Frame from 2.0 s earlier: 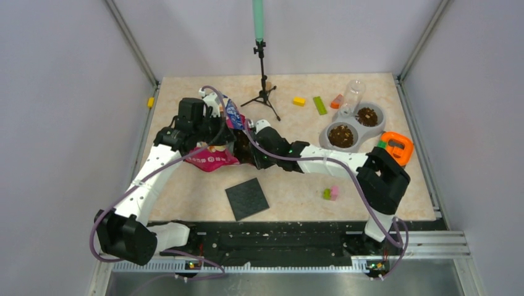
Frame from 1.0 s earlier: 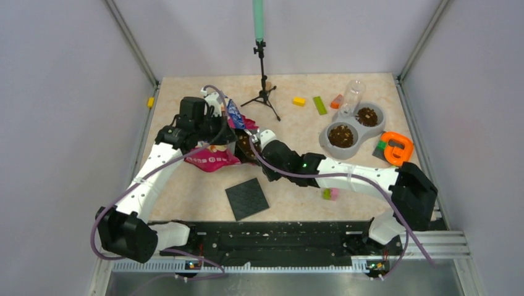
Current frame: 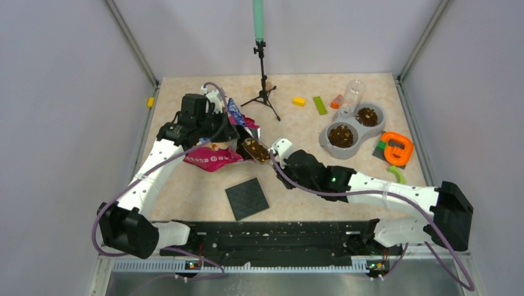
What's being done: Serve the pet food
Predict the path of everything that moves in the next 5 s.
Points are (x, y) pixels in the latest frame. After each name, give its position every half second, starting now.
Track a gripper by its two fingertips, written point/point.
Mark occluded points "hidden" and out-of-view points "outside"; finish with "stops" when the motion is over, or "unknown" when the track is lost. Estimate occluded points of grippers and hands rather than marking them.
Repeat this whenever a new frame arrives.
clear plastic scoop: (263, 156) (263, 156) (272, 149) (286, 142) (314, 133) (333, 133) (348, 134) (363, 134) (364, 126) (364, 121) (366, 117)
robot's right gripper: (279, 174)/(283, 170) (278, 174)/(283, 170) (283, 170)/(287, 165) (297, 164)/(303, 160) (322, 156)/(329, 154) (336, 152)/(343, 152) (347, 155)/(354, 156) (360, 149)/(366, 151) (362, 137)/(368, 139) (358, 132)/(363, 135) (357, 127)/(361, 131)

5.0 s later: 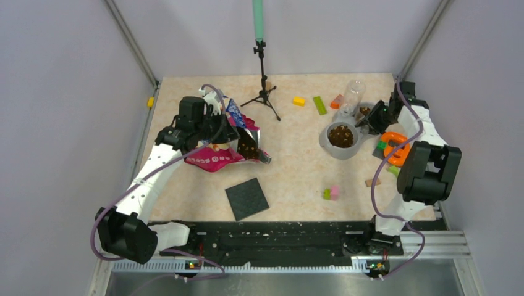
clear plastic scoop: (366, 117) (368, 116) (368, 115) (369, 115) (374, 110) (371, 87) (368, 64) (327, 105) (306, 130) stops
robot's right gripper: (357, 127)/(361, 131) (357, 123)/(360, 128) (357, 116)/(359, 121) (358, 115)/(359, 120) (363, 112)/(364, 118) (364, 113)/(365, 119) (383, 96)/(387, 101) (316, 121)/(323, 121) (304, 140)/(309, 140) (298, 139)/(312, 139) (294, 123)/(312, 122)

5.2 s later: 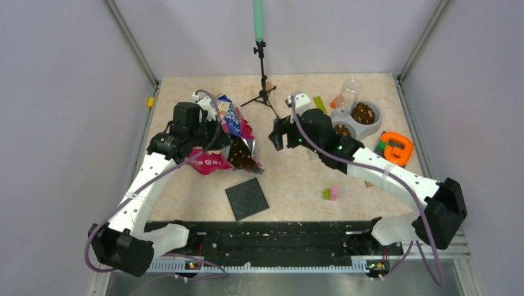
pink and white pet food bag: (223, 141) (223, 141) (223, 141) (225, 141) (241, 138) (262, 137) (262, 137) (262, 137) (264, 136) (261, 129) (263, 130)
robot's left gripper: (232, 142)/(232, 142) (232, 142)/(232, 142) (232, 142)/(232, 142) (230, 143)/(230, 143) (218, 116)/(236, 122) (224, 151)/(238, 165) (249, 140)/(262, 158) (257, 138)/(269, 153) (267, 146)/(267, 146) (228, 125)/(228, 125) (227, 119)/(227, 119)
robot's right gripper: (271, 135)/(288, 127) (247, 155)/(263, 145) (243, 144)/(251, 139) (252, 138)/(252, 137) (278, 113)/(278, 113) (287, 111)/(288, 111) (287, 111)/(288, 111) (286, 111)/(287, 111) (286, 110)/(287, 110) (299, 104)/(299, 104) (299, 113)/(300, 112)

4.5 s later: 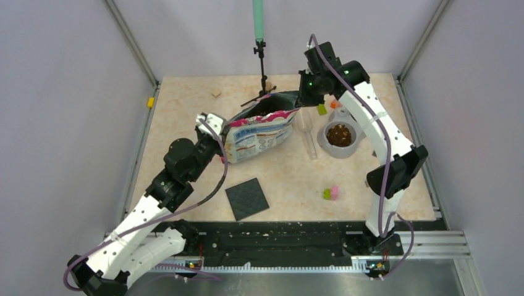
pink and white pet food bag: (260, 128) (263, 130) (259, 132) (257, 132) (256, 136) (255, 134) (255, 136) (259, 138) (264, 139) (267, 143) (268, 145)
robot's left gripper: (228, 125)/(228, 125) (227, 119)/(227, 119) (217, 112)/(217, 112) (217, 114)/(217, 114) (218, 122)/(218, 122) (218, 123)/(218, 123) (219, 123)/(219, 123) (215, 102)/(226, 119) (233, 101)/(240, 119) (234, 100)/(240, 118) (242, 104)/(246, 119)
robot's right gripper: (299, 105)/(299, 105) (299, 113)/(300, 113) (307, 111)/(324, 98) (290, 124)/(303, 101) (287, 117)/(298, 92) (282, 109)/(287, 83) (282, 107)/(283, 106) (289, 110)/(289, 109) (295, 117)/(295, 116) (299, 124)/(299, 123) (301, 127)/(301, 126)

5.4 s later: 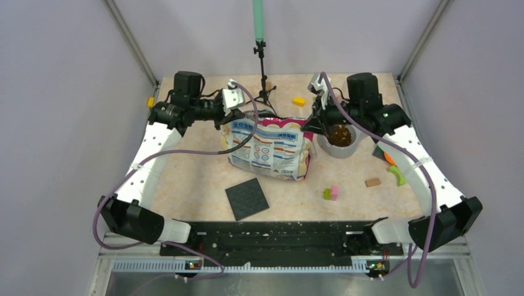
robot's left gripper: (244, 116)/(244, 116) (241, 126)/(241, 126) (240, 128)/(240, 128) (250, 118)/(254, 139) (259, 132)/(259, 132) (261, 127)/(263, 141) (273, 134)/(273, 134) (273, 125)/(276, 142) (276, 131)/(276, 131) (274, 128)/(275, 132) (257, 120)/(263, 138)
robot's right gripper: (302, 127)/(302, 126) (290, 140)/(293, 122) (279, 130)/(279, 129) (282, 132)/(282, 131) (282, 133)/(283, 132) (284, 135)/(284, 134) (284, 135)/(284, 135) (284, 135)/(284, 134) (281, 136)/(285, 117) (278, 126)/(278, 125) (280, 125)/(280, 125)

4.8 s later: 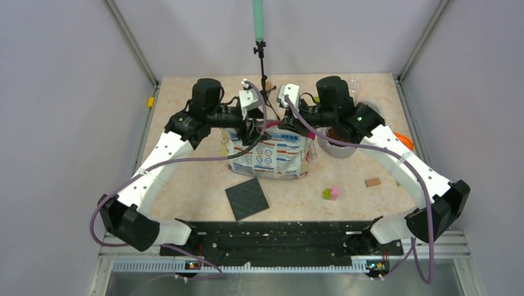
robot's left gripper: (266, 118)/(271, 136) (254, 127)/(255, 128) (244, 124)/(244, 124) (232, 116)/(238, 125) (233, 123)/(233, 123) (232, 122)/(232, 122) (236, 111)/(248, 132) (264, 129)/(264, 129) (263, 128)/(263, 128) (261, 120)/(266, 136) (277, 129)/(277, 129)
robot's right gripper: (279, 125)/(279, 124) (280, 126)/(280, 125) (282, 127)/(282, 127) (282, 127)/(282, 126) (290, 125)/(296, 110) (294, 125)/(294, 125) (294, 128)/(295, 127) (295, 127)/(295, 126) (275, 128)/(278, 120) (273, 125)/(274, 124) (275, 128)/(276, 126)

